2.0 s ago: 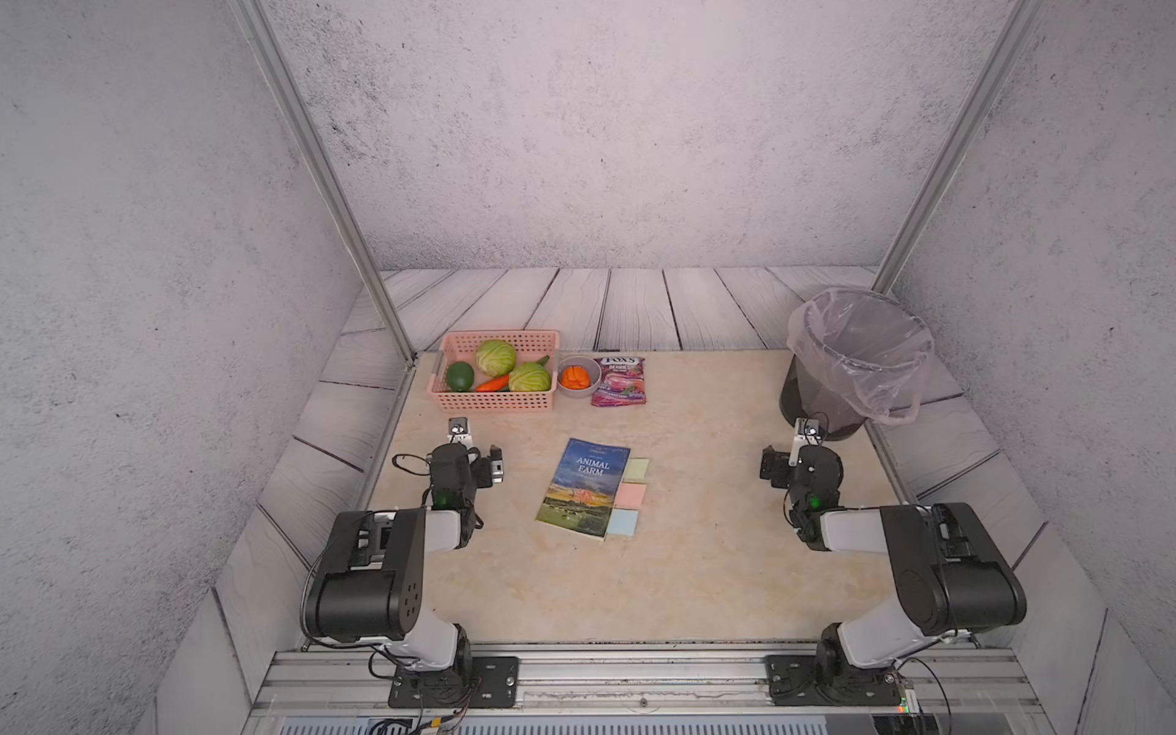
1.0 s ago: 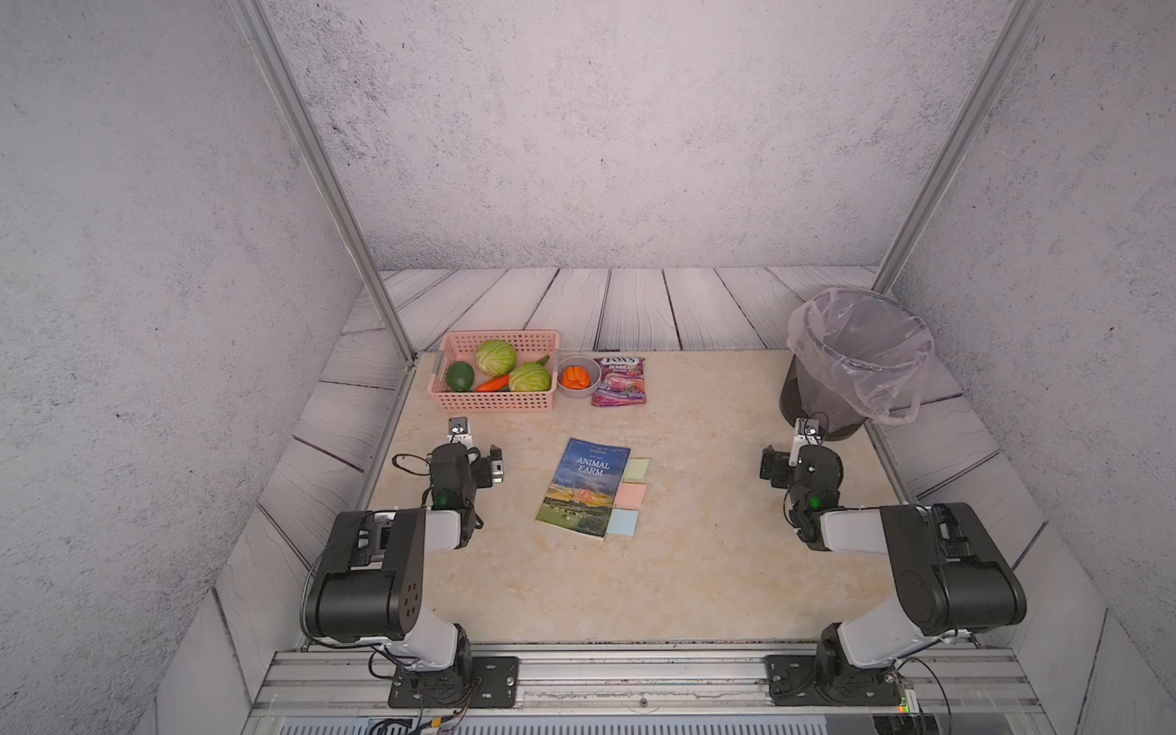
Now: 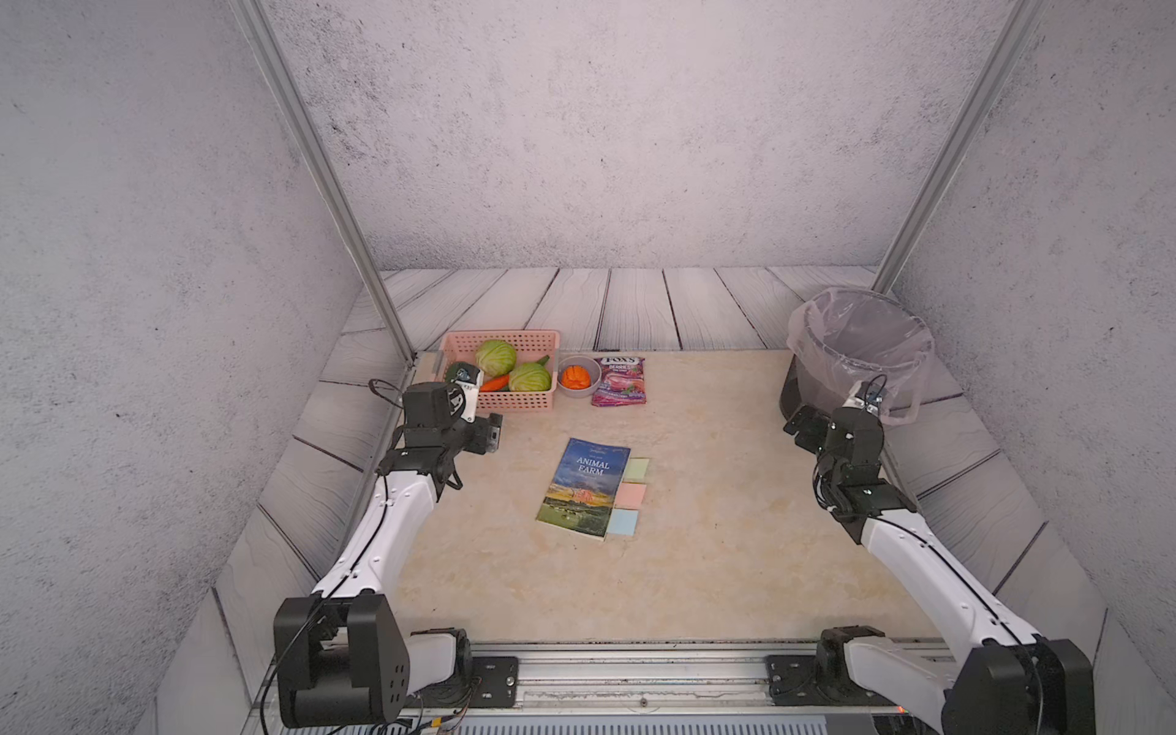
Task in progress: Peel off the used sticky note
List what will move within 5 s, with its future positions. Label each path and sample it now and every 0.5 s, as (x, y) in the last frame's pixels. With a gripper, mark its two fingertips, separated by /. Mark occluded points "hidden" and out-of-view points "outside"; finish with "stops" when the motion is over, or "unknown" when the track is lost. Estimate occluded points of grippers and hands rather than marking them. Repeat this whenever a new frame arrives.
Animal Farm book: (584, 487) (584, 487) (587, 488) (590, 488) (594, 491) (604, 500) (614, 509) stops
green sticky note: (636, 469) (636, 469) (638, 467) (640, 466) (643, 466) (651, 474) (660, 481) stops
robot's left gripper: (461, 407)/(499, 415) (512, 464)/(513, 464) (538, 466)/(538, 466) (550, 483)/(550, 483) (560, 492)/(561, 492) (575, 513)/(576, 513) (569, 502)/(573, 505) (555, 484)/(572, 496) (549, 482)/(570, 494) (539, 478)/(577, 500) (540, 481)/(577, 503)
robot's right gripper: (804, 404)/(850, 428) (707, 452)/(735, 461) (659, 455)/(675, 457) (628, 437)/(634, 437) (621, 445)/(628, 446) (627, 459)/(634, 460) (633, 438)/(647, 438) (651, 480)/(671, 485) (639, 488)/(659, 492) (631, 473)/(652, 477) (631, 484)/(655, 489)

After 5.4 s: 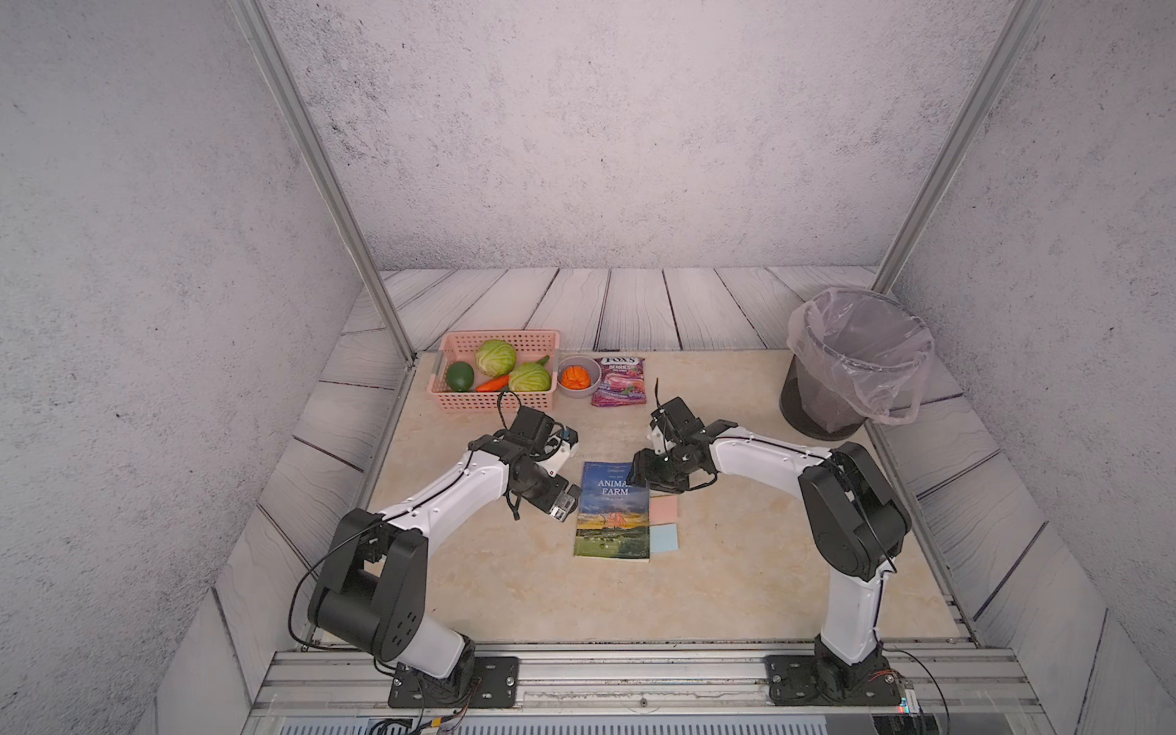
robot's right gripper: (628, 481)/(651, 486) (623, 479)/(644, 485) (613, 474)/(633, 481) (606, 471)/(624, 479) (606, 471)/(624, 480) (624, 470)/(647, 475) (623, 475)/(645, 480) (619, 474)/(641, 479) (620, 475)/(642, 480) (614, 477)/(635, 484) (609, 476)/(629, 484)

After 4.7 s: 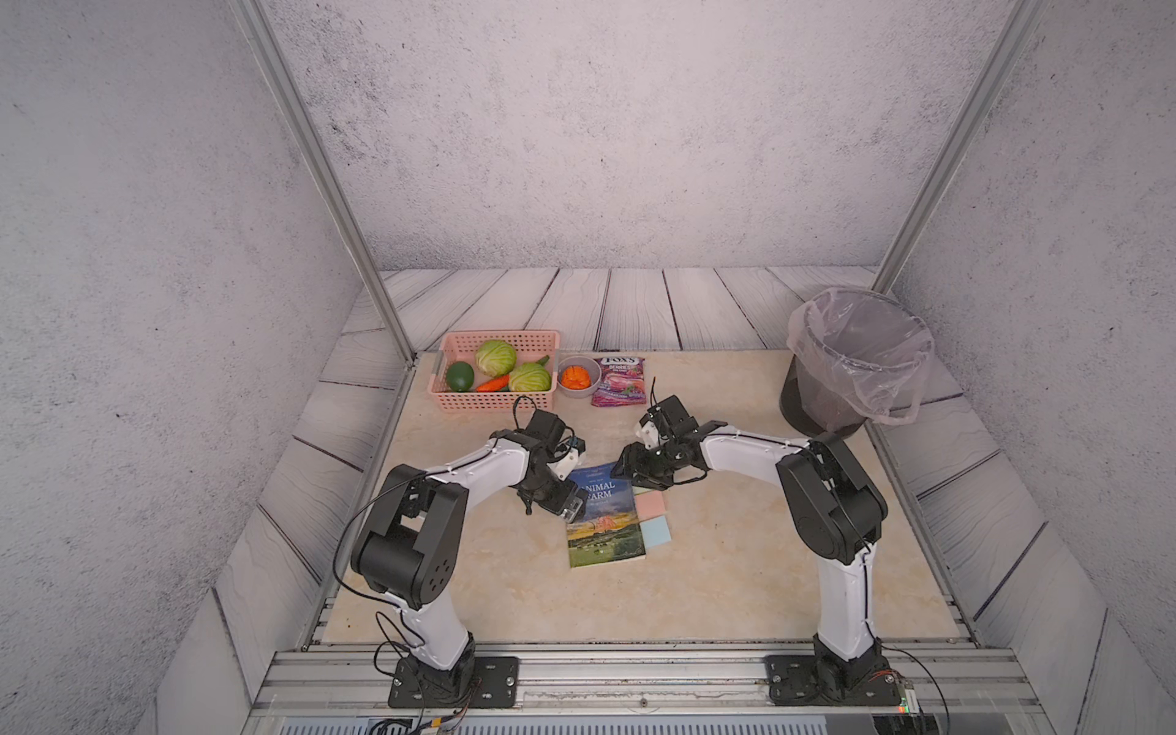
robot's left gripper: (551, 495)/(585, 512) (551, 494)/(585, 510) (551, 493)/(585, 509) (551, 493)/(585, 509) (551, 493)/(585, 509) (547, 479)/(582, 496) (536, 477)/(571, 492) (530, 465)/(570, 479) (540, 481)/(582, 496) (535, 492)/(577, 505) (540, 493)/(582, 501)
robot's right gripper: (611, 476)/(631, 484) (609, 476)/(629, 485) (605, 480)/(626, 488) (601, 488)/(621, 494) (597, 491)/(617, 497) (585, 485)/(603, 493) (579, 481)/(597, 490) (573, 479)/(591, 487) (576, 476)/(594, 486) (563, 471)/(581, 482) (556, 473)/(573, 484)

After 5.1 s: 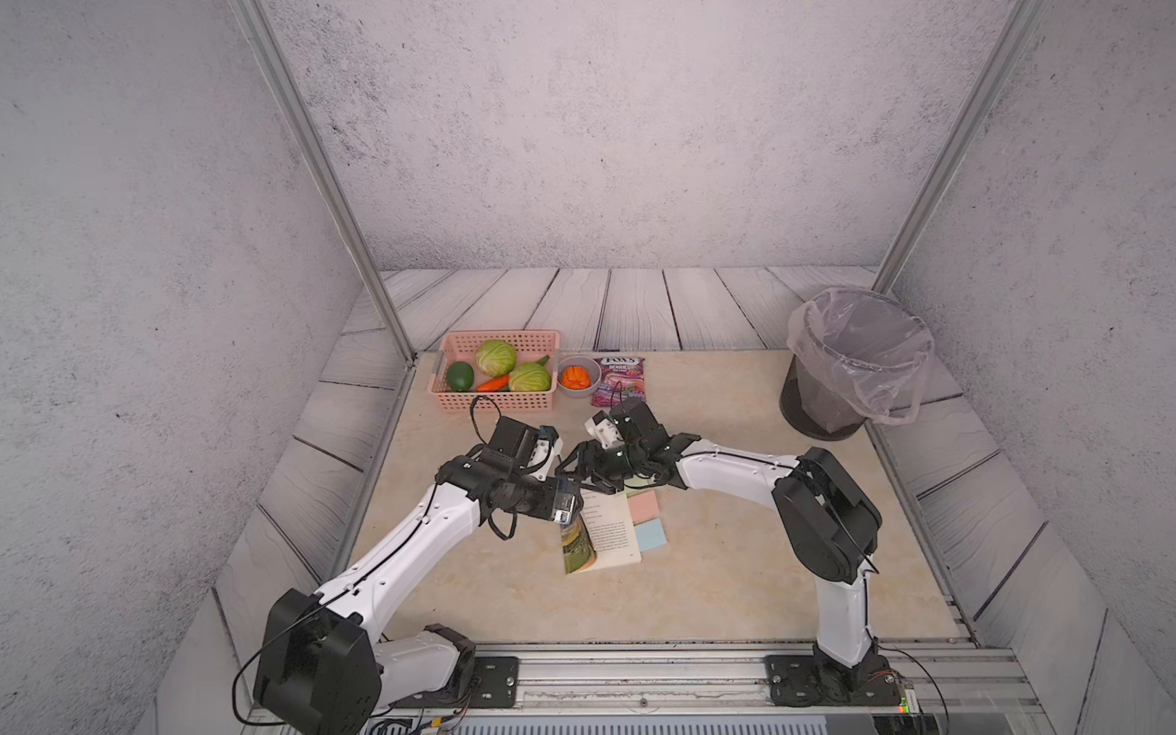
Animal Farm book: (595, 514) (595, 514) (595, 514) (595, 514) (591, 514) (583, 513) (572, 511) stops
robot's left gripper: (541, 494)/(583, 502) (542, 494)/(584, 500) (545, 494)/(579, 497) (547, 496)/(578, 499) (556, 496)/(568, 497) (559, 495)/(559, 495) (548, 491)/(549, 491) stops
robot's right gripper: (555, 473)/(573, 484) (551, 473)/(569, 484) (549, 473)/(567, 483) (549, 473)/(567, 483) (548, 472)/(566, 483) (551, 469)/(569, 479) (601, 456)/(618, 466) (628, 481)/(647, 489) (633, 481)/(650, 486) (628, 477)/(644, 481) (623, 477)/(635, 477)

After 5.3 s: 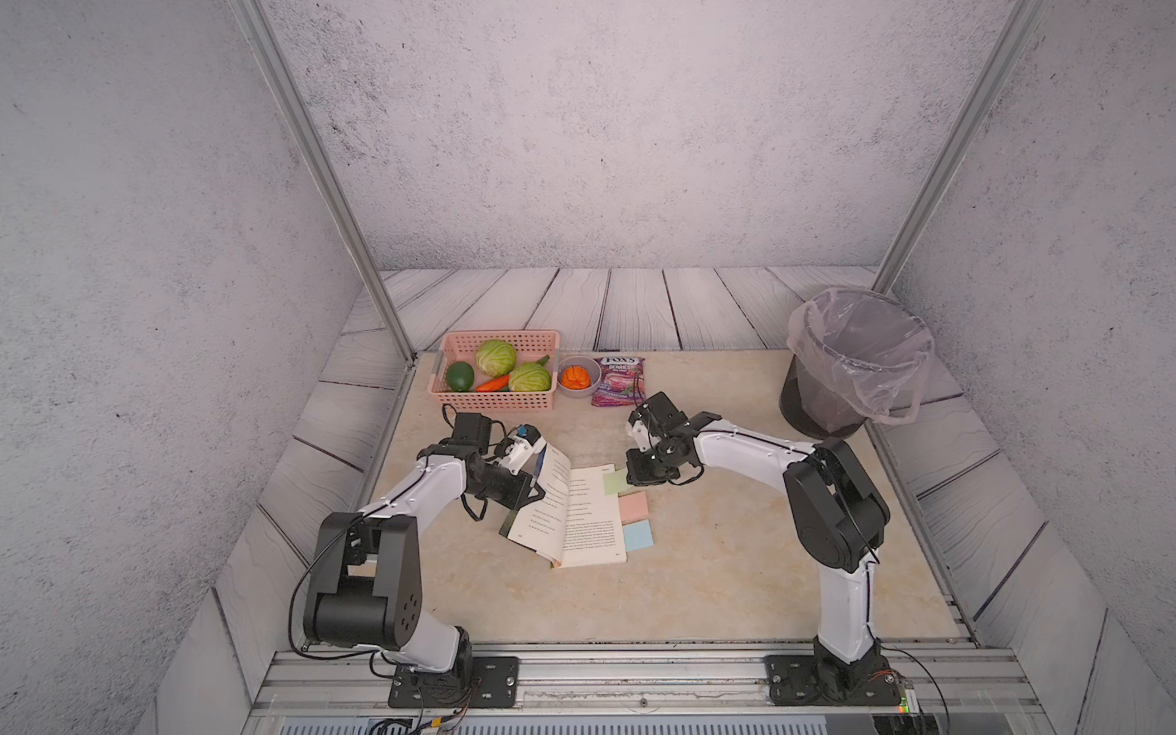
green sticky note: (621, 480) hidden hidden hidden hidden hidden hidden (706, 402) (781, 338) (871, 288) hidden
robot's right gripper: (627, 481)/(633, 481) (609, 477)/(609, 476) (594, 503)/(595, 503) (596, 516)/(597, 516) (600, 509)/(600, 509) (614, 493)/(614, 493) (652, 484)/(653, 484) (674, 460)/(675, 460) (798, 336)/(798, 336) (875, 299)/(875, 300) (865, 299)/(887, 316)

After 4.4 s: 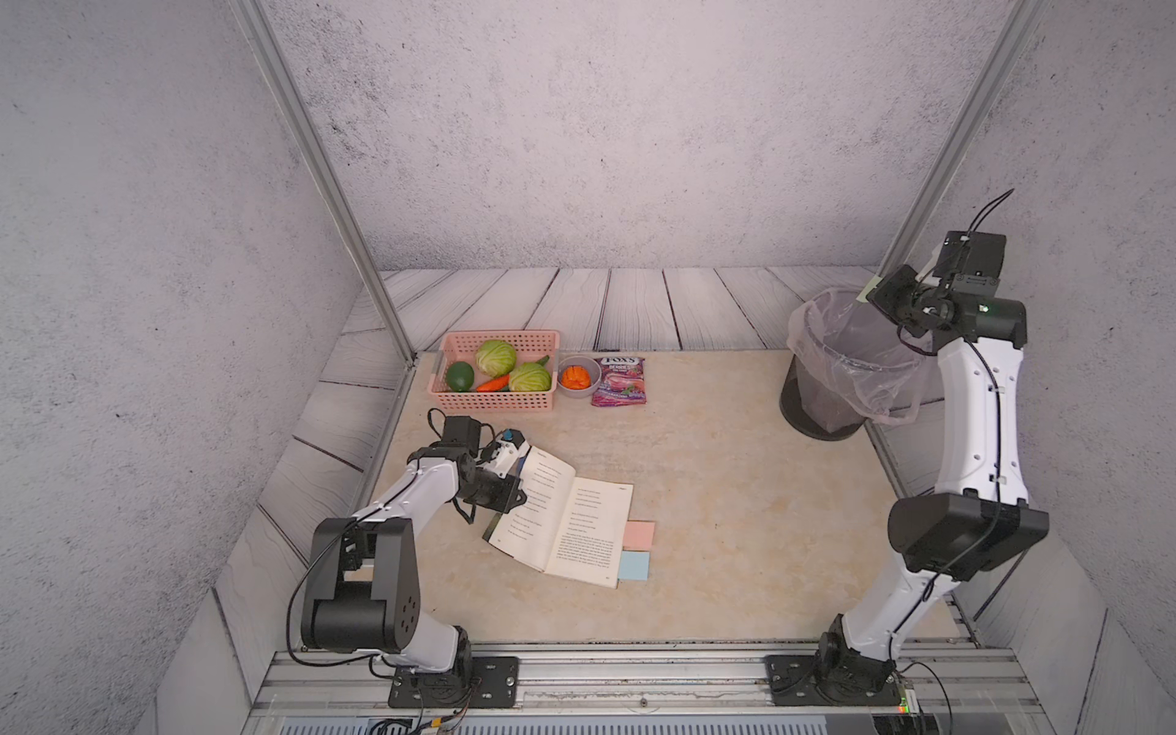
robot's right gripper: (879, 294)/(879, 295) (863, 304)/(884, 320) (841, 284)/(865, 302) (654, 450)/(676, 456) (605, 516)/(627, 521) (598, 523)/(621, 529) (603, 530)/(626, 537) (601, 533)/(624, 539) (596, 530)/(619, 537) (593, 528)/(616, 534) (588, 523)/(610, 529)

